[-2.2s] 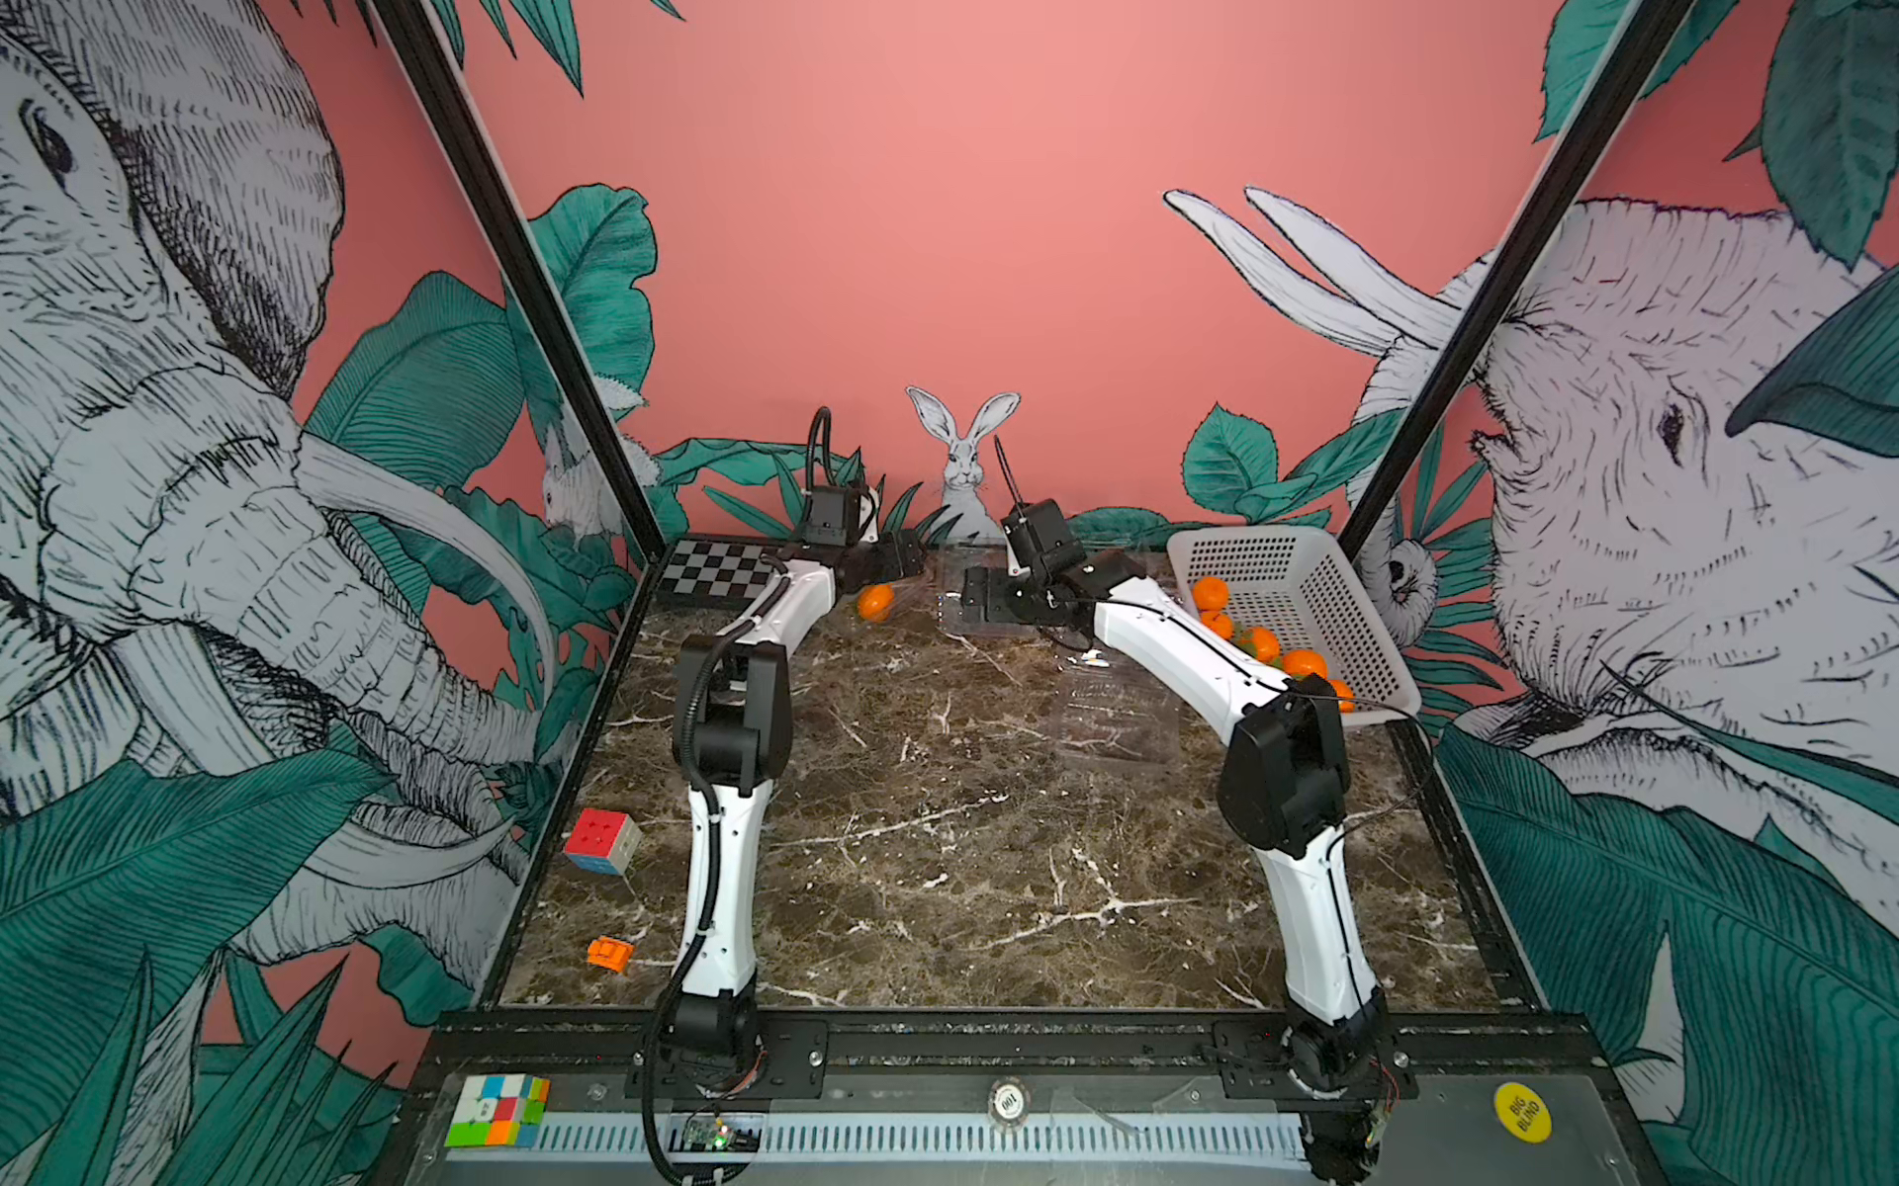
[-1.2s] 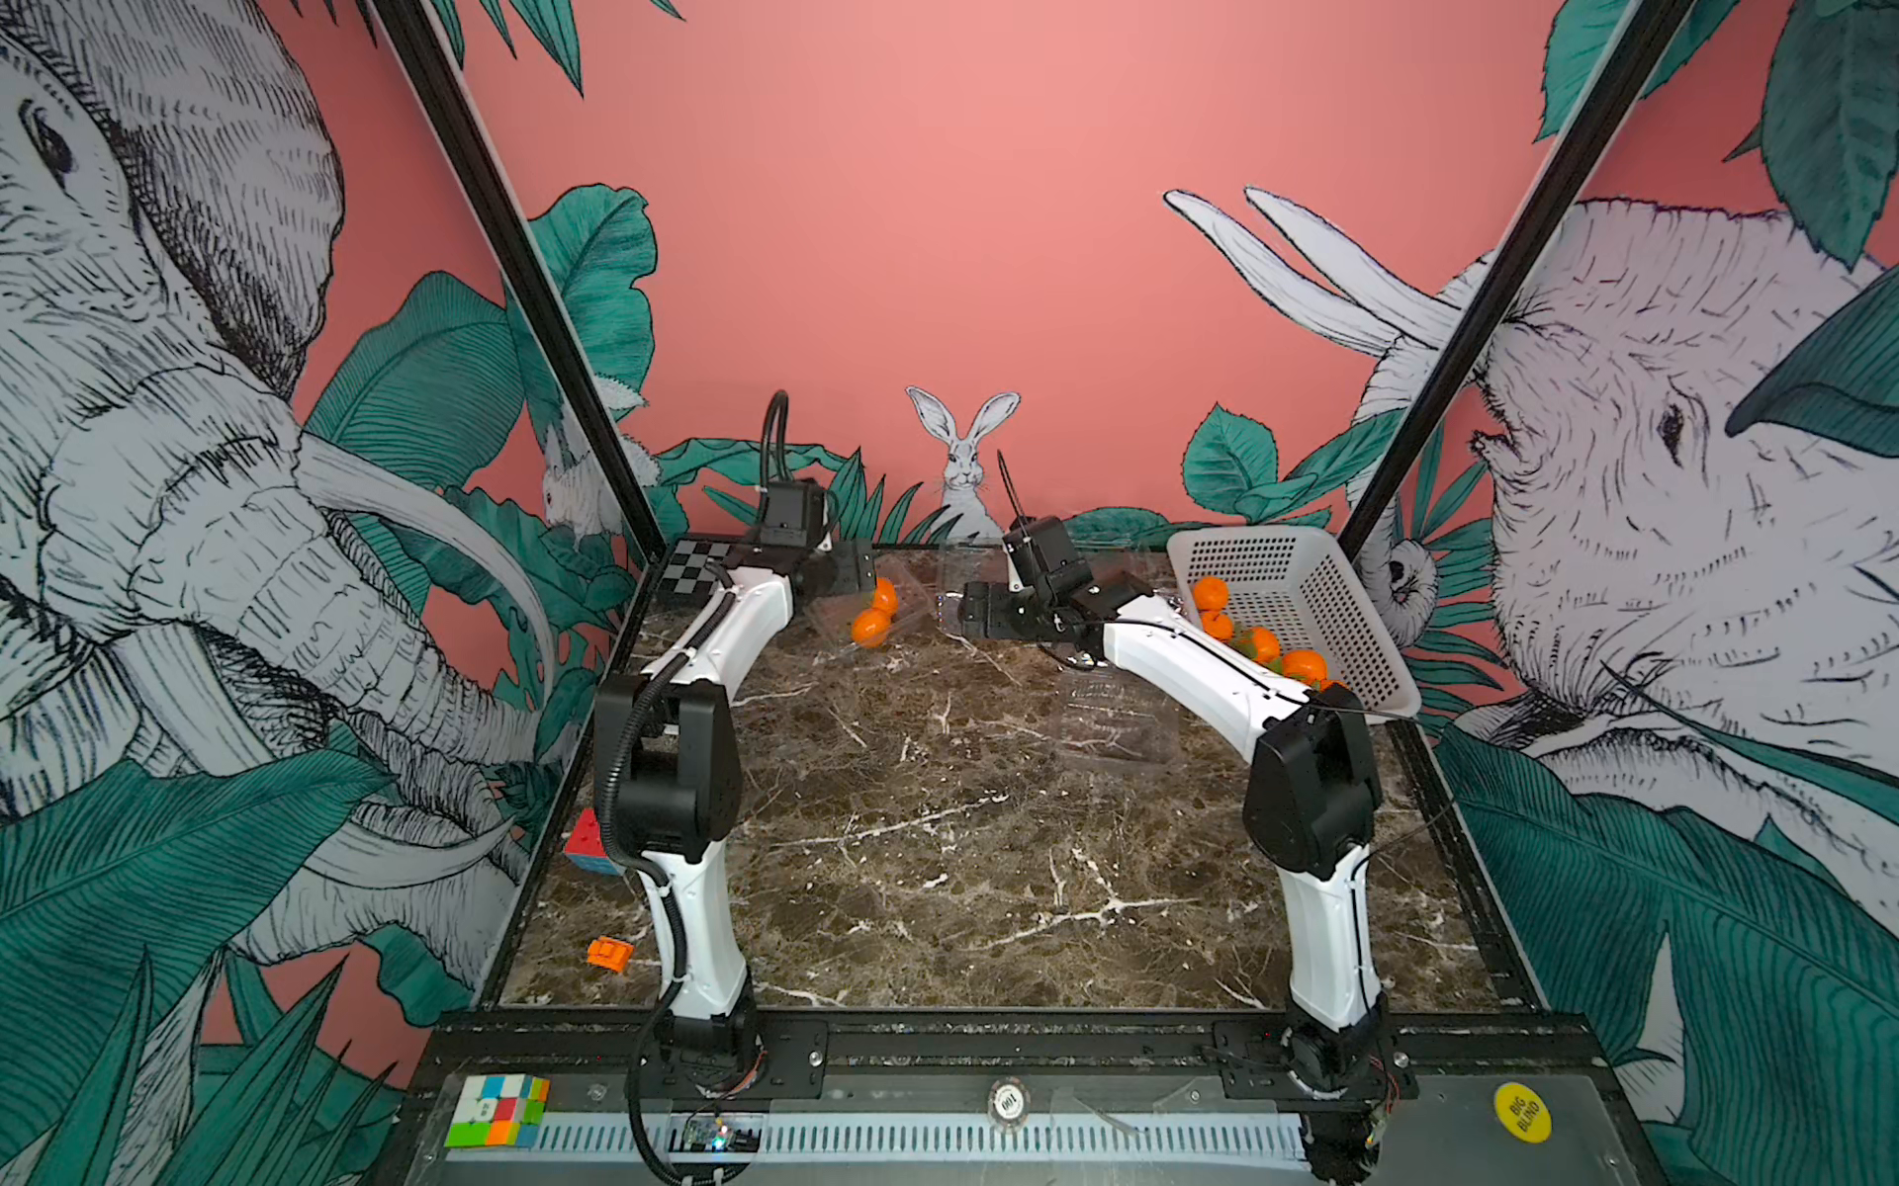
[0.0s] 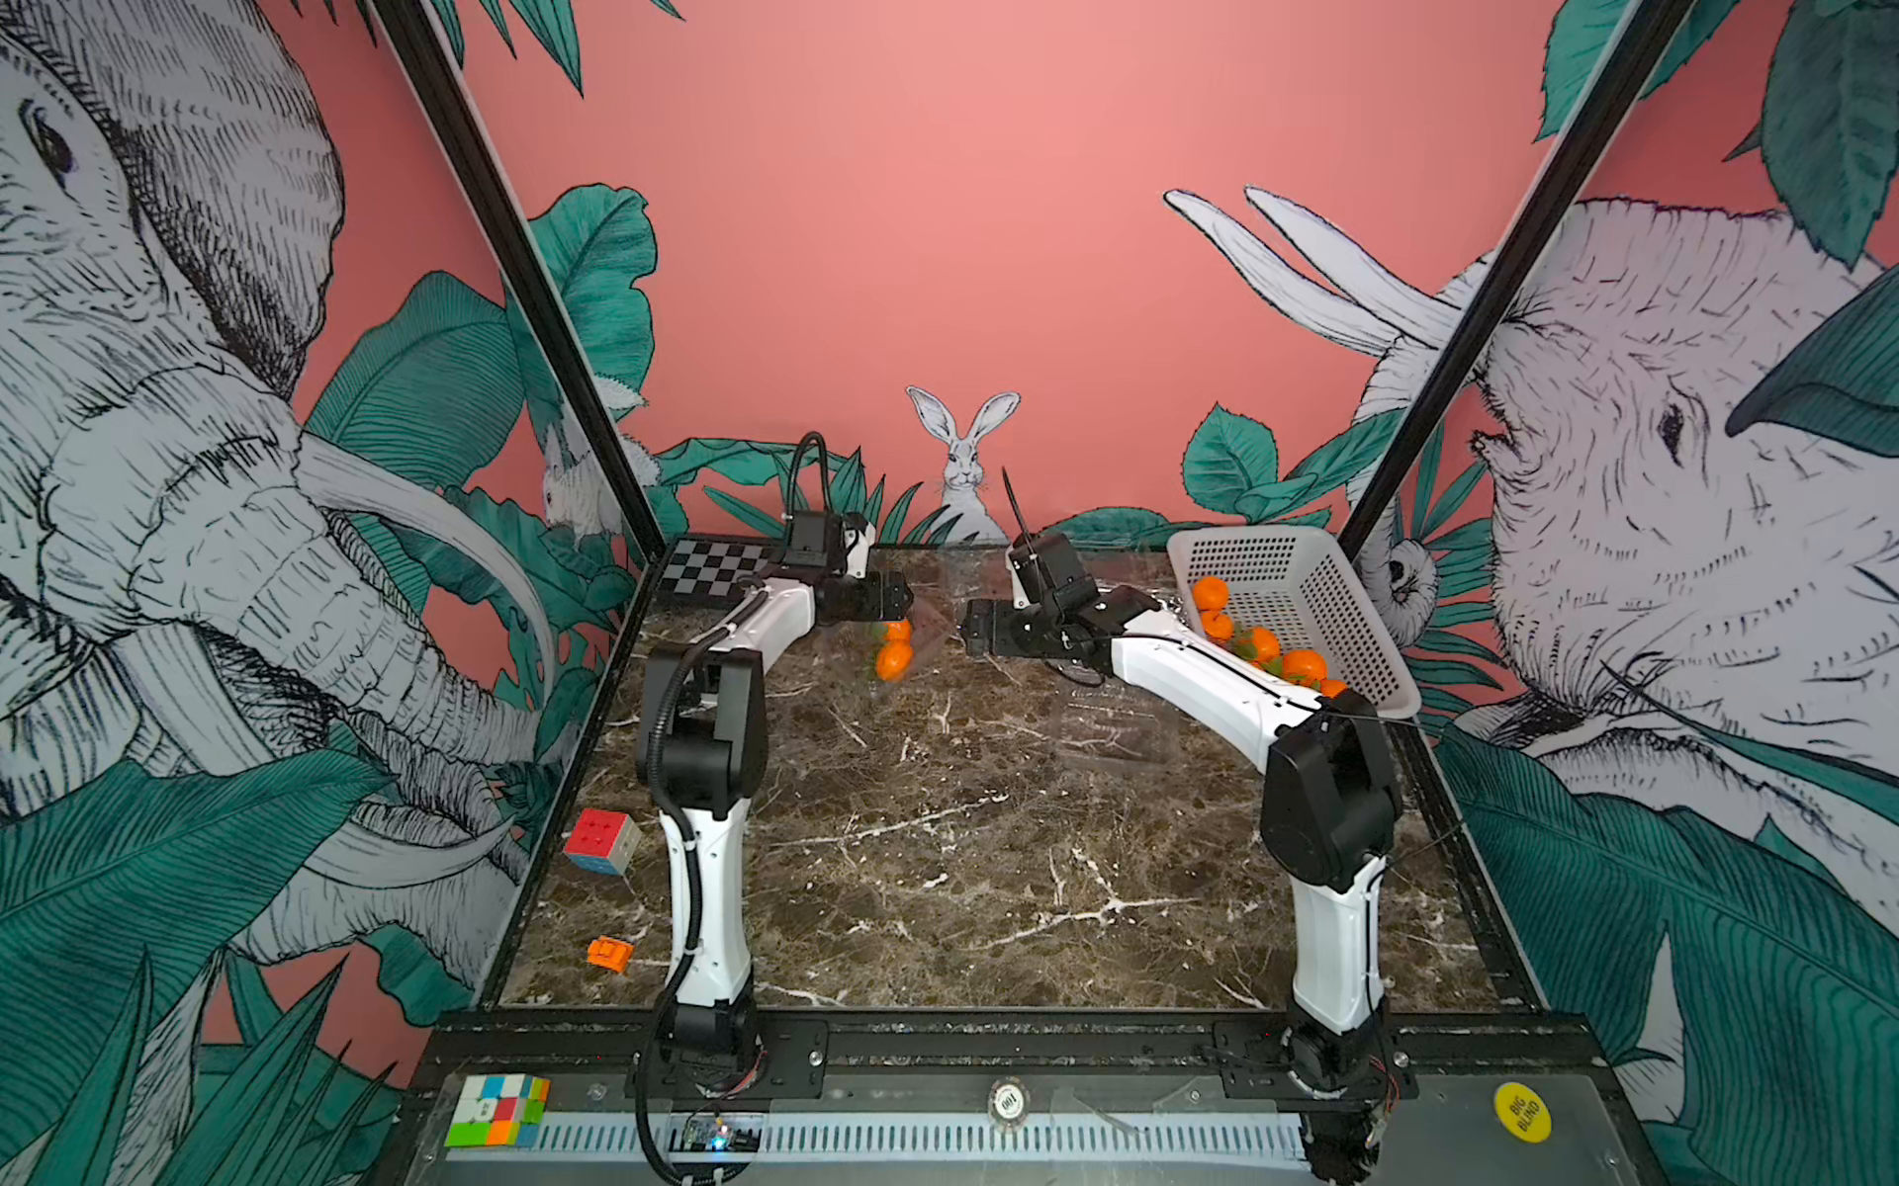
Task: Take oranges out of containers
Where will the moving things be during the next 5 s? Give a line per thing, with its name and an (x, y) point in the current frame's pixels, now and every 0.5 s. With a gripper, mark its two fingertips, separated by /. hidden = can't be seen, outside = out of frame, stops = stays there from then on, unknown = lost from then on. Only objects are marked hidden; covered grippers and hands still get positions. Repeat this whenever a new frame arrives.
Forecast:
orange: (890, 661) (932, 724) (938, 734) (931, 725) (920, 711) (916, 706) (916, 706) (928, 711) (938, 723) stops
orange: (896, 632) (922, 694) (917, 701) (900, 701) (879, 702) (872, 703) (872, 703) (884, 711) (900, 741) (908, 756) (909, 756)
clear plastic clamshell container: (899, 646) (933, 707) (931, 715) (918, 713) (902, 710) (895, 709) (895, 709) (908, 715) (921, 734) stops
left gripper: (911, 608)/(905, 584) (921, 689)/(910, 655) (908, 689)/(890, 658) (897, 701)/(874, 671) (890, 724)/(864, 695) (866, 686)/(842, 653) (884, 648)/(868, 616) (895, 672)/(875, 642) (892, 711)/(871, 682) (892, 720)/(872, 691) (915, 695)/(887, 669)
right gripper: (964, 643)/(967, 605) (975, 672)/(978, 636) (944, 715)/(949, 677) (915, 706)/(925, 668) (890, 670)/(905, 634) (909, 677)/(924, 643) (925, 748)/(941, 713) (917, 739)/(938, 704) (948, 727)/(971, 693) (974, 724)/(1000, 693) (975, 728)/(1008, 702)

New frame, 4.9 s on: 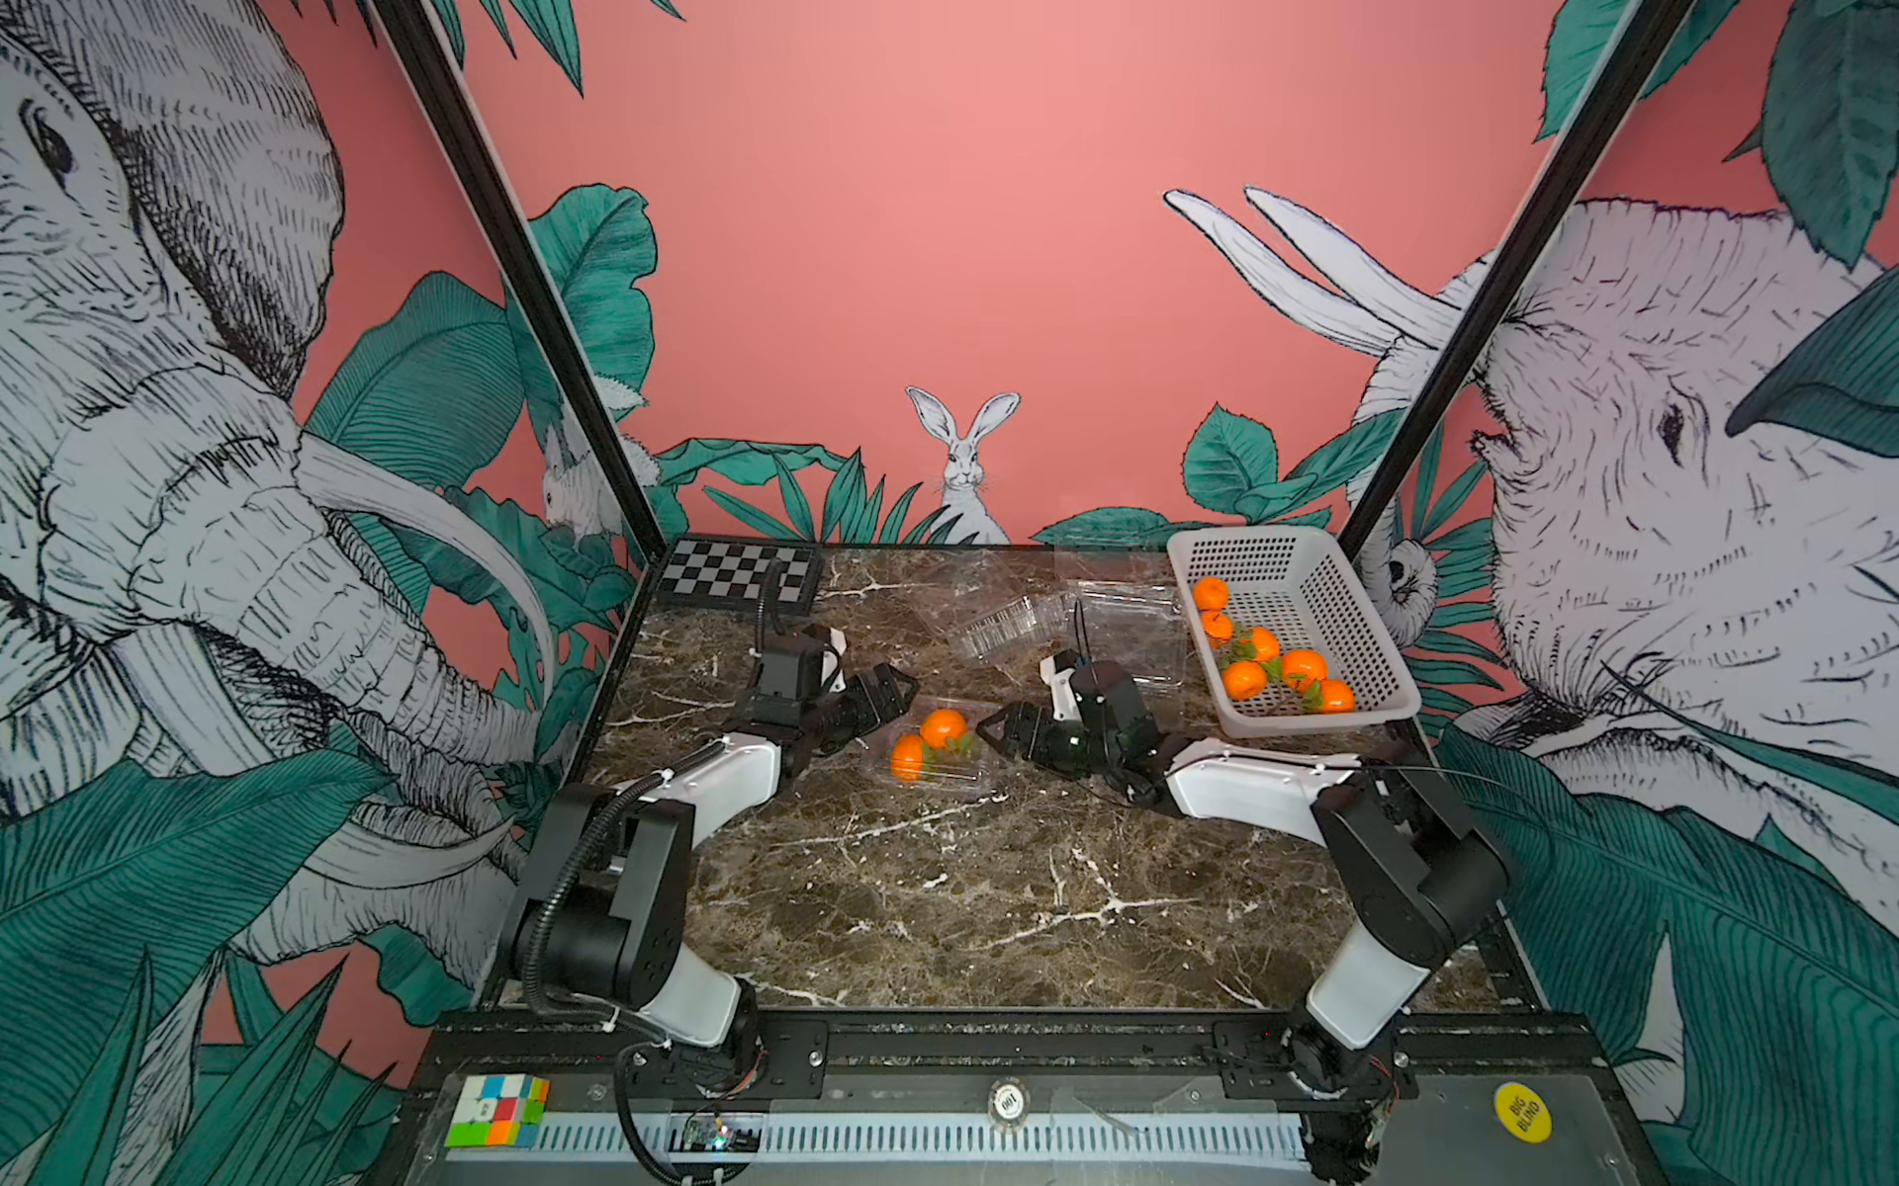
left gripper: (914, 694)/(887, 667) (917, 700)/(887, 673) (915, 703)/(885, 677) (917, 711)/(887, 687) (917, 712)/(887, 691) (917, 709)/(887, 688) (921, 706)/(892, 686) (926, 703)/(896, 685) (926, 697)/(893, 676) (917, 688)/(884, 664) (881, 696)/(842, 681)
right gripper: (976, 732)/(1009, 706) (970, 715)/(1006, 691) (973, 725)/(1007, 702) (965, 721)/(1000, 700) (961, 712)/(1003, 694) (955, 712)/(1000, 697) (954, 712)/(999, 698) (953, 712)/(997, 700) (946, 709)/(991, 697) (953, 729)/(994, 712) (958, 704)/(1000, 695)

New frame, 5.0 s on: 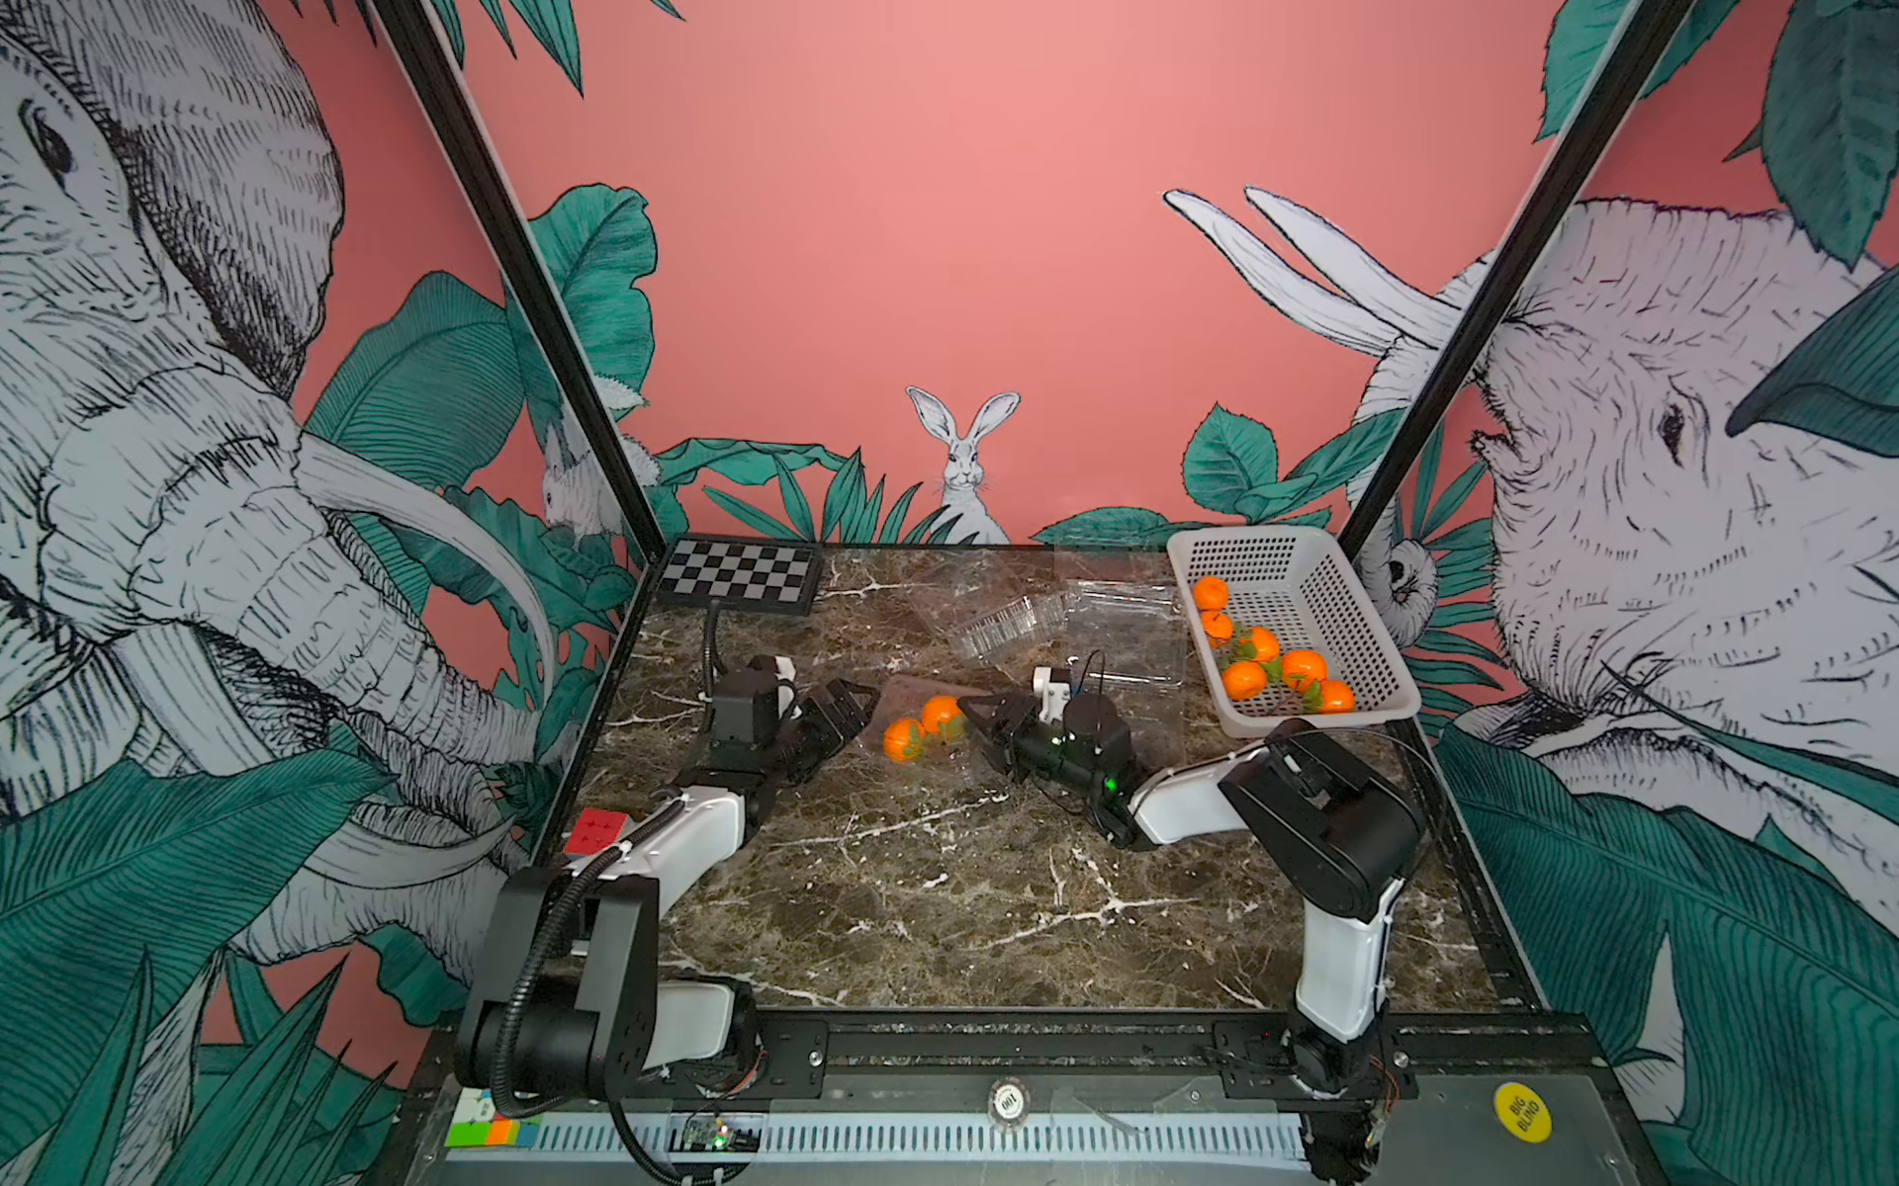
left gripper: (878, 697)/(840, 682) (885, 704)/(843, 687) (894, 685)/(852, 676) (908, 687)/(863, 676) (903, 683)/(859, 678) (897, 688)/(853, 688) (888, 697)/(844, 697) (882, 696)/(839, 694) (909, 693)/(870, 682) (935, 690)/(900, 670) (947, 688)/(915, 664)
right gripper: (958, 703)/(1000, 694) (952, 703)/(993, 697) (940, 699)/(985, 693) (938, 687)/(983, 684) (945, 679)/(990, 677) (949, 670)/(994, 670) (949, 676)/(993, 674) (950, 696)/(991, 687) (961, 715)/(988, 693) (973, 734)/(986, 699) (975, 744)/(984, 703)

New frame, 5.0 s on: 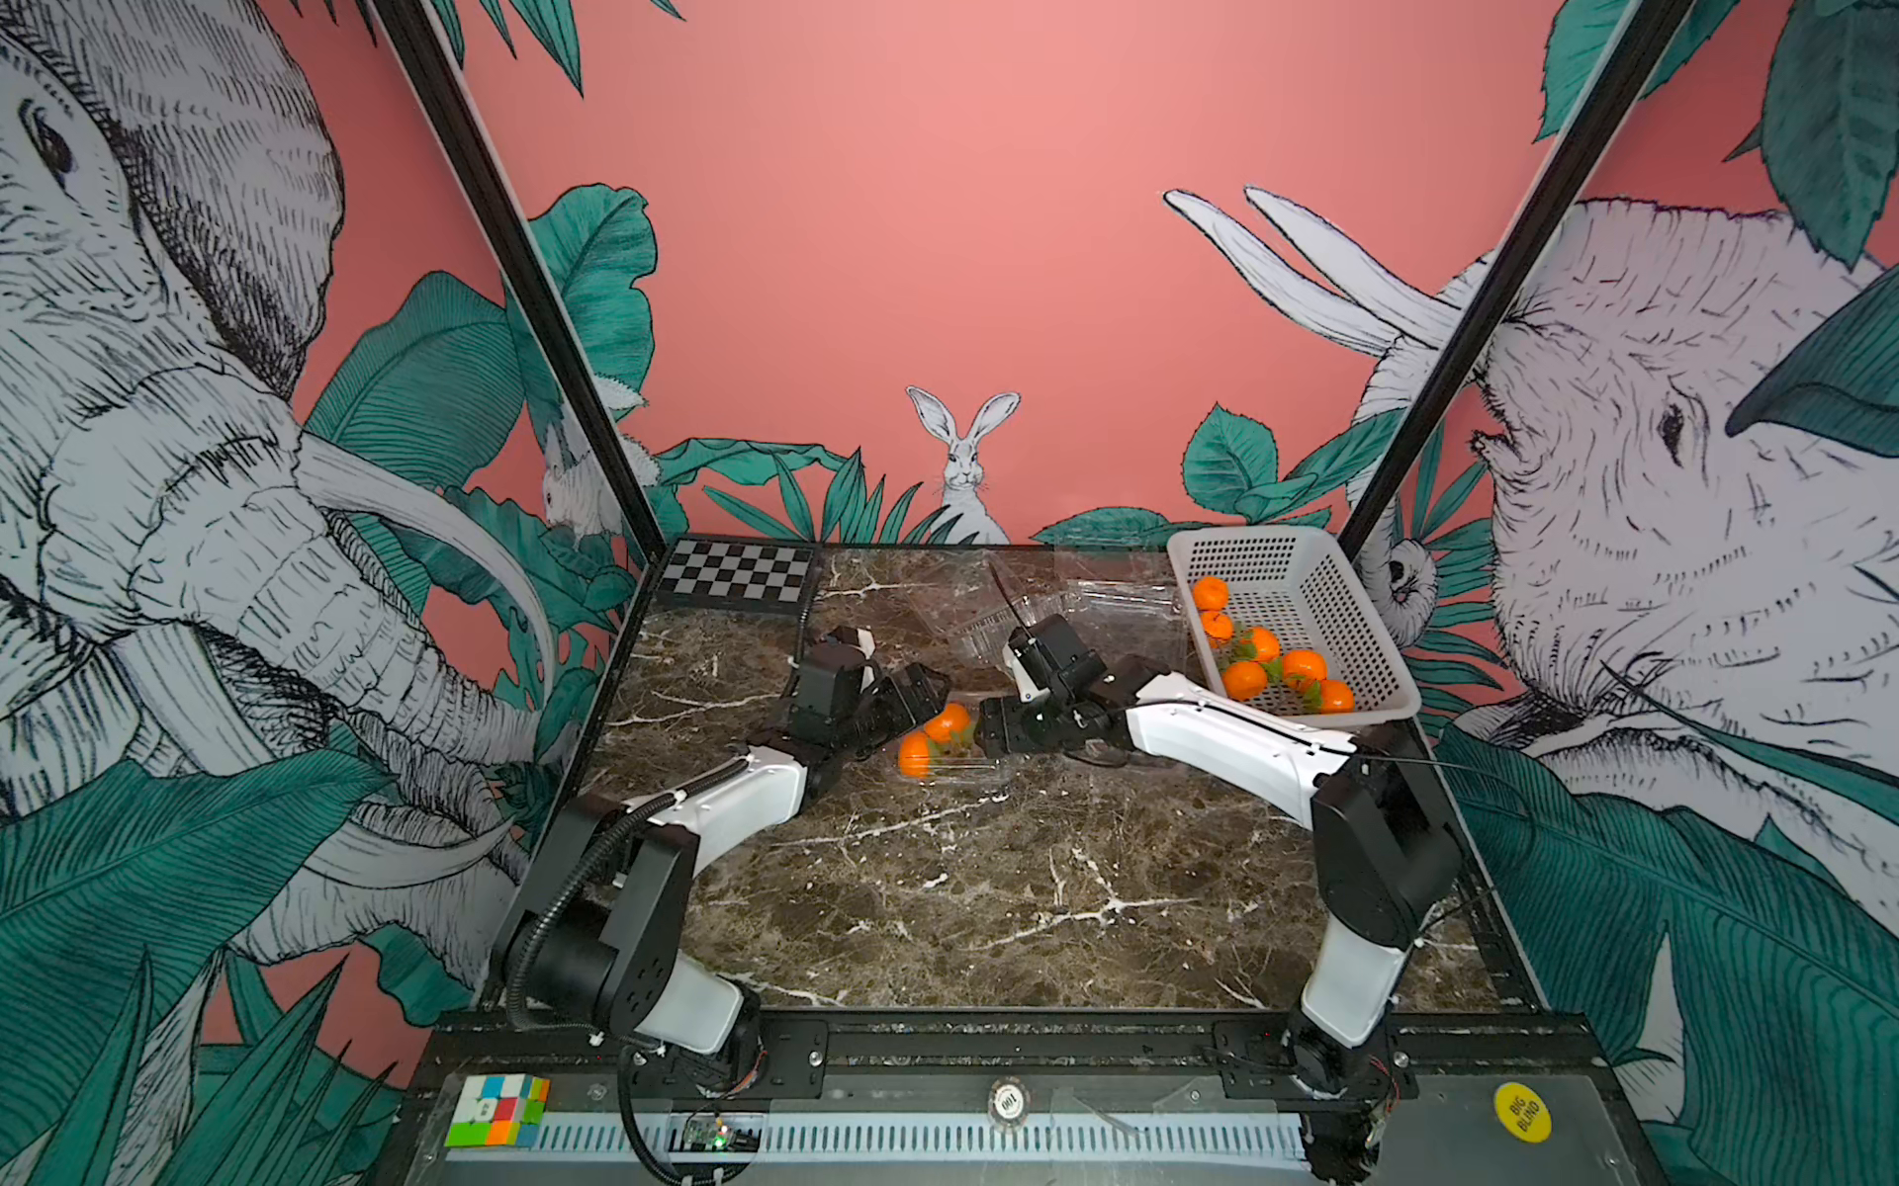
orange: (946, 723) (938, 726) (899, 720) (899, 718) (916, 709) stops
clear plastic clamshell container: (938, 741) (926, 741) (899, 741) (902, 735) (921, 727) (935, 726) (934, 724) (929, 714) stops
left gripper: (949, 688)/(917, 664) (914, 685)/(887, 664) (878, 709)/(855, 682) (899, 697)/(878, 667) (908, 699)/(878, 673) (910, 700)/(878, 679) stops
right gripper: (976, 744)/(985, 703) (955, 741)/(964, 703) (920, 709)/(935, 670) (911, 753)/(944, 723) (915, 734)/(950, 707) (937, 722)/(976, 699) stops

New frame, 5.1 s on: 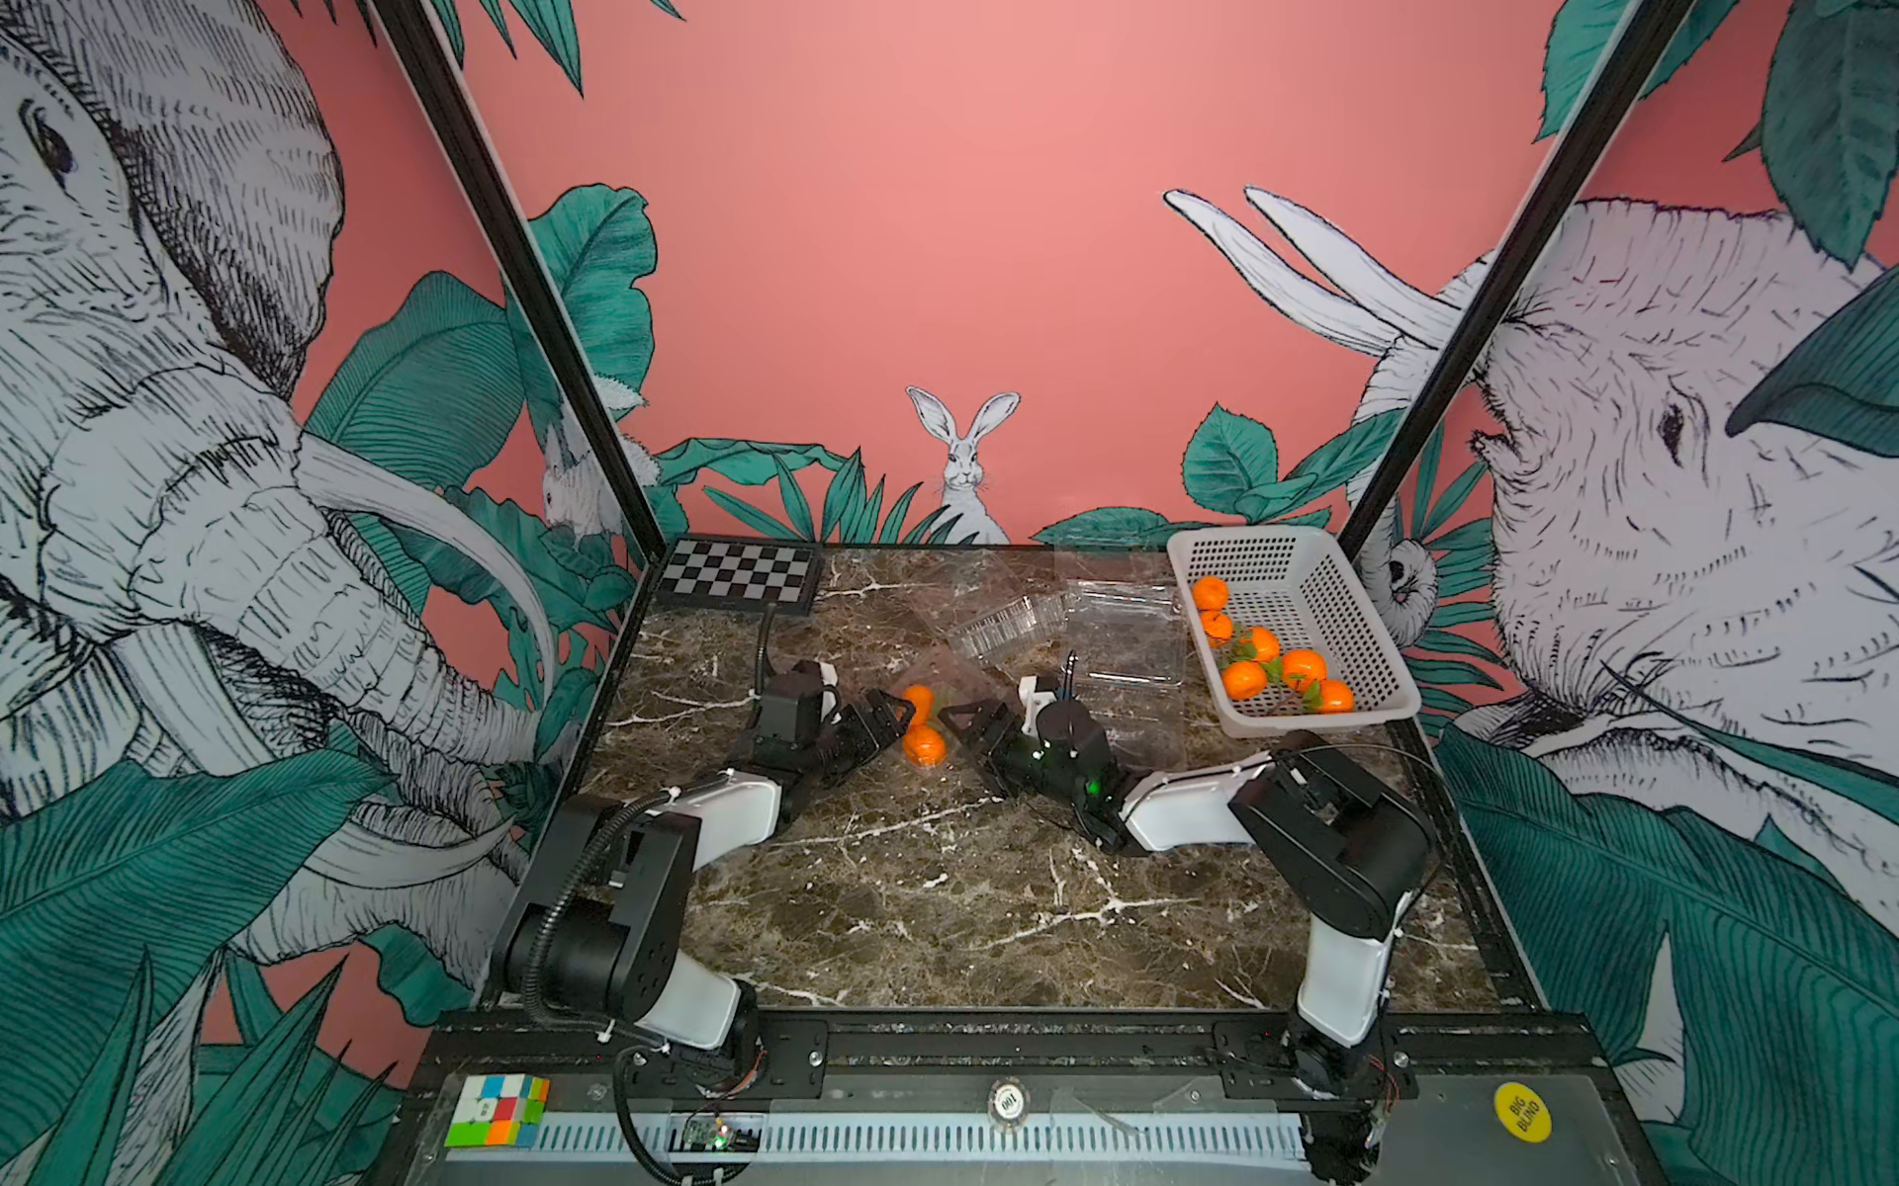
orange: (923, 744) (923, 744) (923, 744) (923, 744) (920, 738) (913, 733) (907, 729) (905, 726) stops
clear plastic clamshell container: (929, 709) (929, 709) (929, 709) (929, 708) (926, 702) (917, 695) (910, 690) (908, 688) (902, 687) (897, 685) (913, 683)
left gripper: (911, 709)/(878, 691) (908, 718)/(878, 697) (908, 718)/(878, 700) (908, 720)/(875, 703) (909, 720)/(875, 702) (913, 718)/(875, 701) (914, 717)/(875, 702) (914, 715)/(875, 700) (899, 665)/(870, 642) (909, 642)/(882, 616) (923, 659)/(896, 635)

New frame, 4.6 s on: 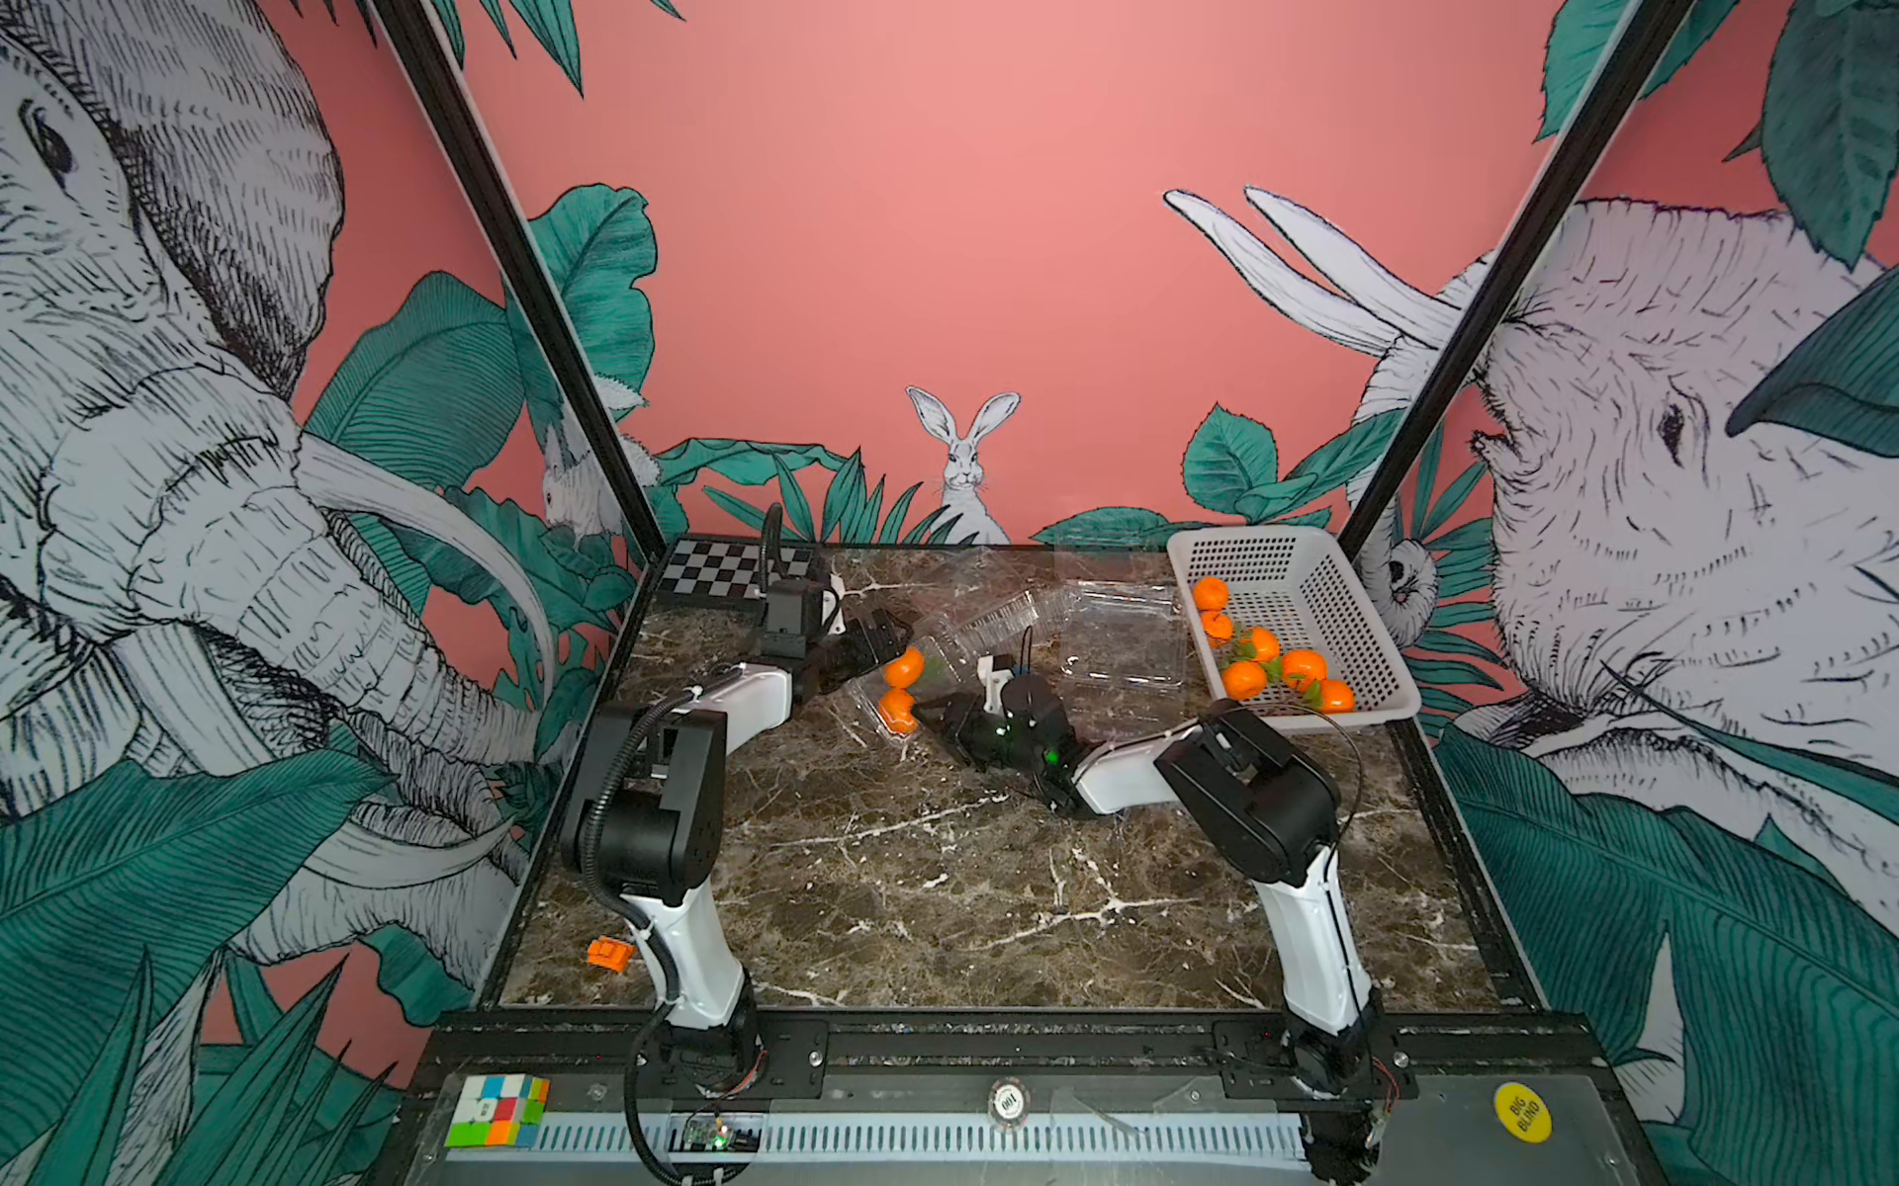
orange: (902, 667) (917, 676) (917, 681) (914, 688) (911, 694) (914, 694) (928, 687) (938, 696) stops
orange: (899, 709) (914, 715) (920, 715) (921, 718) (923, 721) (926, 723) (933, 728) (942, 736) stops
clear plastic clamshell container: (896, 685) (917, 682) (925, 682) (927, 680) (930, 679) (935, 679) (948, 688) (953, 701) stops
left gripper: (911, 637)/(884, 611) (926, 664)/(899, 640) (923, 656)/(891, 635) (918, 650)/(884, 633) (914, 646)/(878, 631) (914, 643)/(875, 629) (913, 642)/(875, 629) (876, 633)/(841, 615) (840, 623)/(808, 607) (867, 632)/(833, 616) (910, 661)/(874, 643)
right gripper: (914, 709)/(958, 694) (923, 688)/(967, 679) (917, 677)/(962, 668) (915, 671)/(960, 664) (913, 668)/(958, 662) (911, 670)/(955, 667) (907, 686)/(949, 679) (902, 673)/(949, 661) (891, 653)/(936, 630) (895, 674)/(928, 643) (926, 728)/(937, 690)

